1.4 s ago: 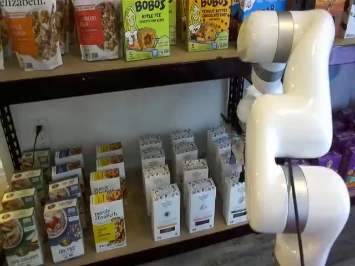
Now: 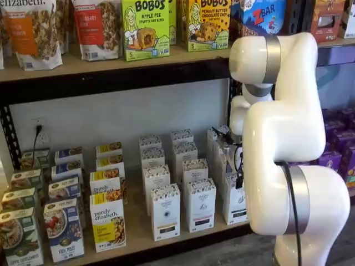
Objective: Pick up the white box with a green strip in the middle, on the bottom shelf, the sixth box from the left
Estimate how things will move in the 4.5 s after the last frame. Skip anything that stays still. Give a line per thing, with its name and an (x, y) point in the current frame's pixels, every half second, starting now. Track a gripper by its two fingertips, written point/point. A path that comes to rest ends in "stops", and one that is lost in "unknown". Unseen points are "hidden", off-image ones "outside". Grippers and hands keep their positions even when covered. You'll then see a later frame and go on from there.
robot gripper: (239, 188)/(231, 172) (239, 192)/(231, 176) (240, 195)/(232, 179) (240, 197)/(232, 182) (239, 198)/(233, 185) (238, 198)/(234, 187) (238, 198)/(234, 189) (239, 199)/(235, 190) (239, 197)/(235, 187) (239, 193)/(235, 183)

